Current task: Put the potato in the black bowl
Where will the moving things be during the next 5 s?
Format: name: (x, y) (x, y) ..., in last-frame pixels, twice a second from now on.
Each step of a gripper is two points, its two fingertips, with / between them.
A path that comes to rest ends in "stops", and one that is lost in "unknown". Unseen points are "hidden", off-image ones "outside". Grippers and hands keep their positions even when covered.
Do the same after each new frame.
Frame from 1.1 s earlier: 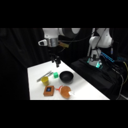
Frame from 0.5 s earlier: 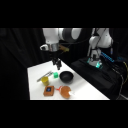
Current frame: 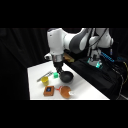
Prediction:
brown plush potato with red hat: (65, 92) (65, 92) (65, 93) (64, 93) (63, 93) (63, 83) (64, 74) (65, 73) (66, 72) (66, 75) (65, 75)
gripper: (58, 72)/(61, 79) (60, 80)/(62, 88) (60, 86)/(61, 94) (59, 90)/(60, 96) (59, 92)/(59, 93) (56, 84)/(56, 85) (59, 74)/(59, 75) (63, 72)/(63, 73) (62, 73)/(62, 74) (61, 71)/(63, 74) (63, 66)/(66, 70)

